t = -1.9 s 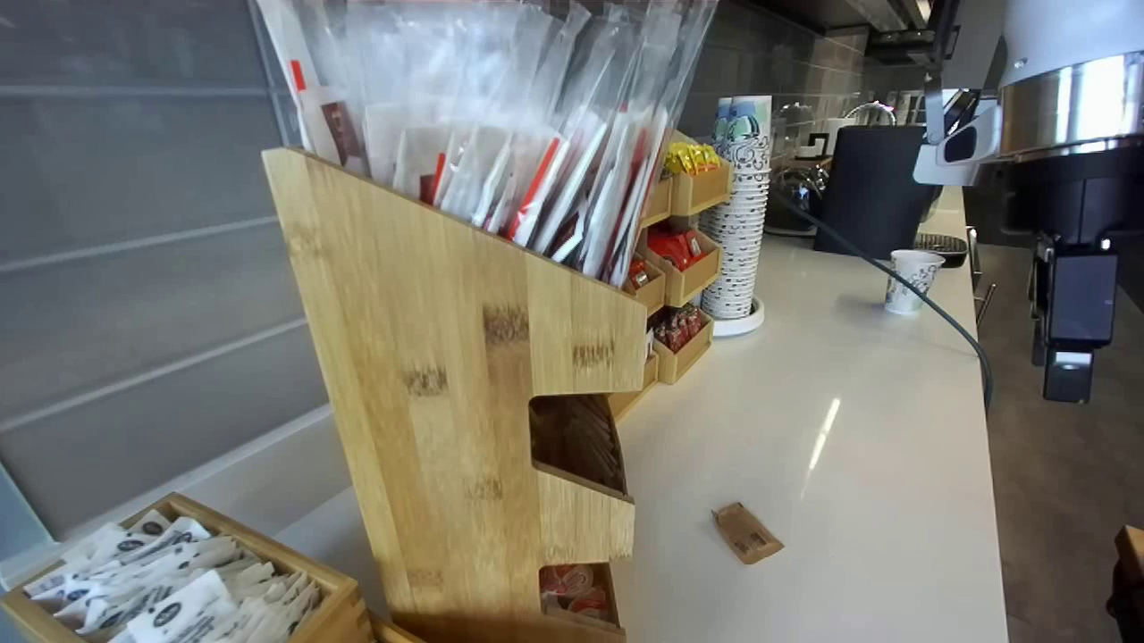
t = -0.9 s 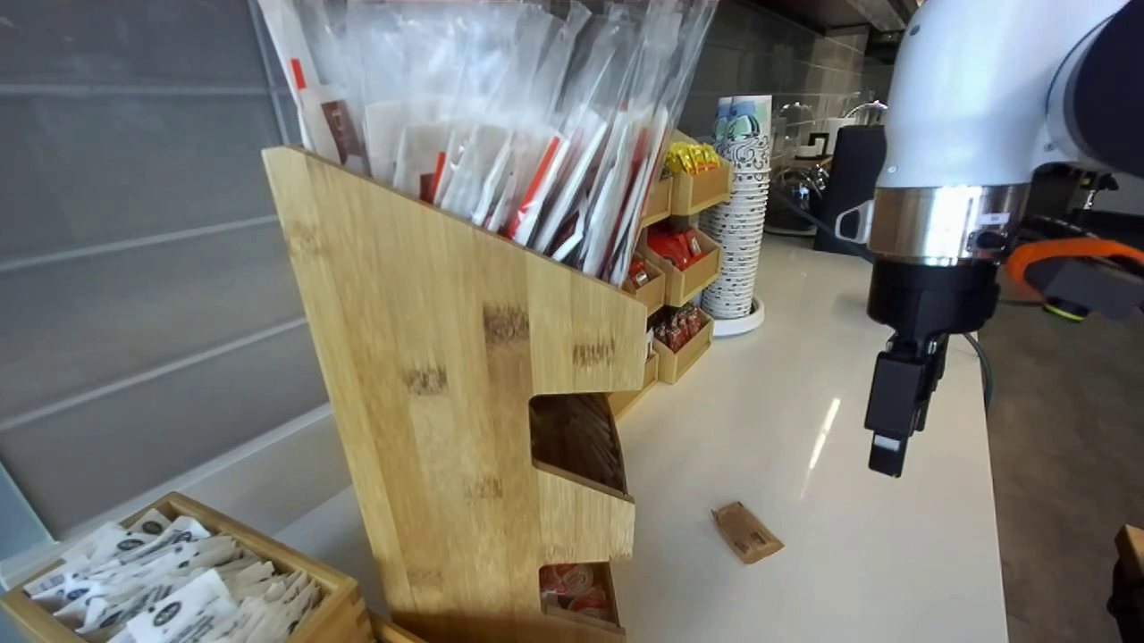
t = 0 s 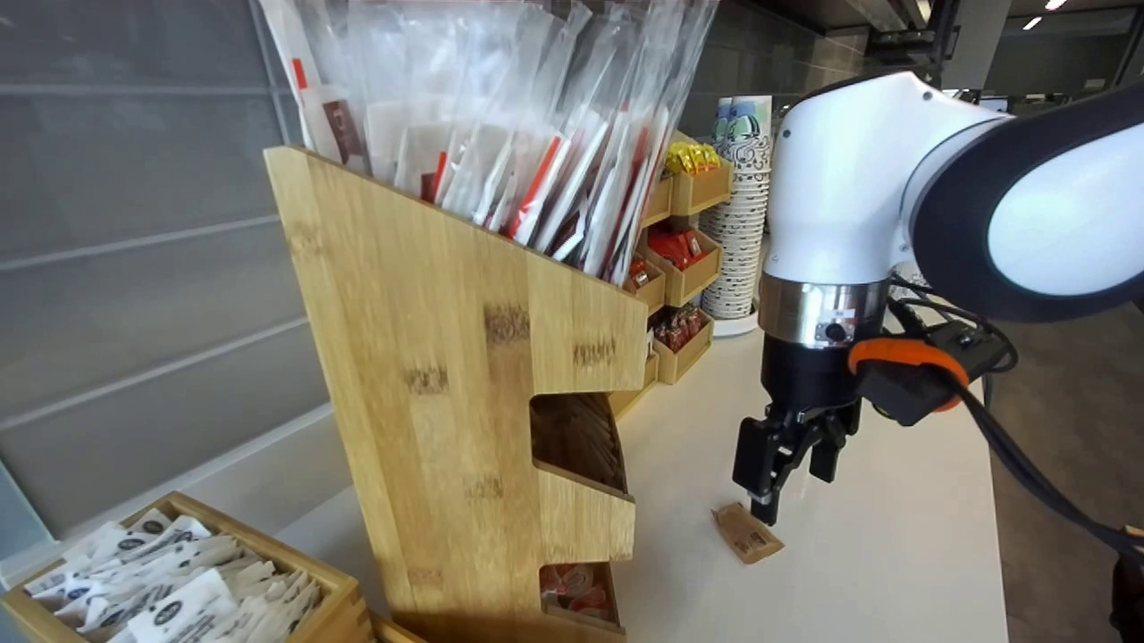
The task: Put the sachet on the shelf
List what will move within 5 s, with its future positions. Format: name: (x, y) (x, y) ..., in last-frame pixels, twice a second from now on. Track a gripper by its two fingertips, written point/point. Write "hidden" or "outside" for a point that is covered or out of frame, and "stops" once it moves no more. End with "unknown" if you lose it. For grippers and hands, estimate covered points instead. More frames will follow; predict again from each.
brown paper sachet: (747, 532) (747, 532) (747, 532) (747, 532) (745, 530) (732, 514) (719, 498) (738, 447) (719, 413) (688, 391) hidden
gripper: (819, 477)/(764, 515) (790, 474)/(726, 502) (765, 496)/(723, 510) (758, 505)/(698, 521) (739, 524)/(714, 531) (726, 523)/(725, 523) (713, 484)/(712, 484) (732, 422)/(731, 422) (743, 409)/(743, 409) (676, 346)/(676, 345) (642, 300)/(641, 299)

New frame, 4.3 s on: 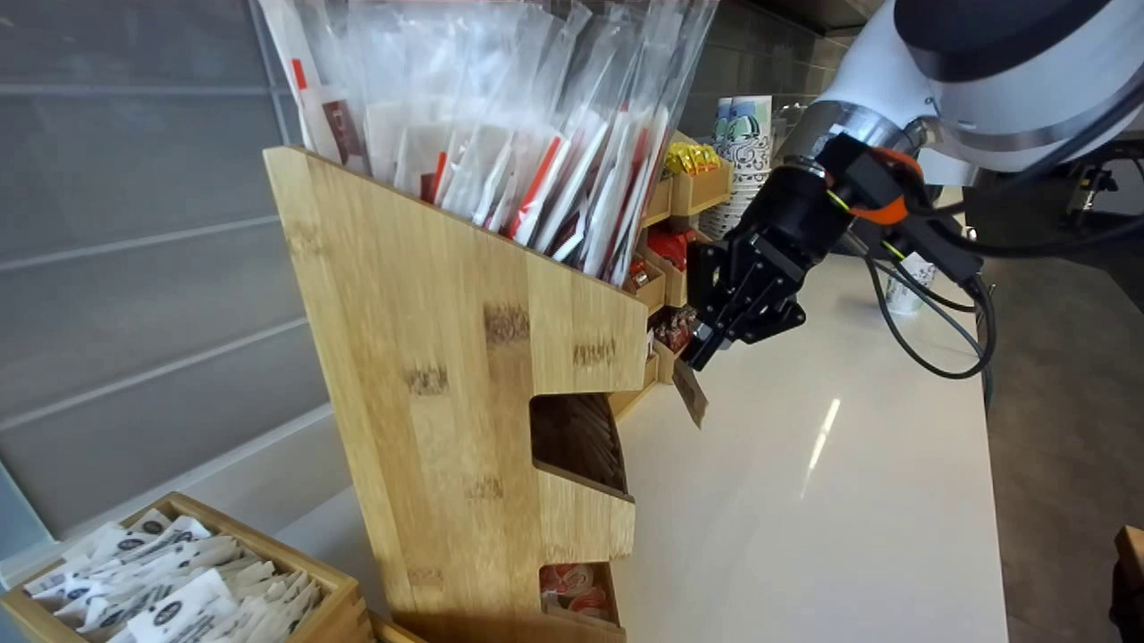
gripper: (694, 368)/(693, 368) (650, 310)/(650, 309) (631, 294)/(630, 294) (615, 303)/(615, 302) (611, 304)/(610, 303) (619, 361)/(619, 361) (618, 373)/(618, 373) (600, 313)/(599, 312) (592, 309)/(591, 309) (592, 317)/(591, 317) (588, 341)/(587, 340)

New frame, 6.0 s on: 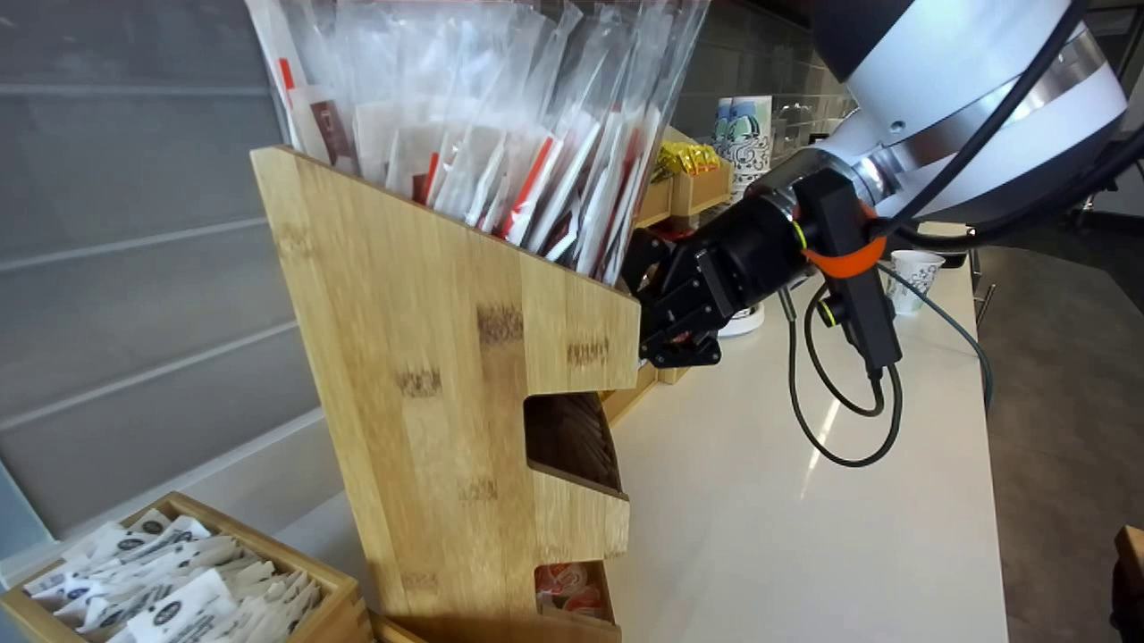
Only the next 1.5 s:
gripper: (592, 370)/(585, 360) (622, 387)/(585, 340) (664, 373)/(611, 313) (714, 336)/(677, 282)

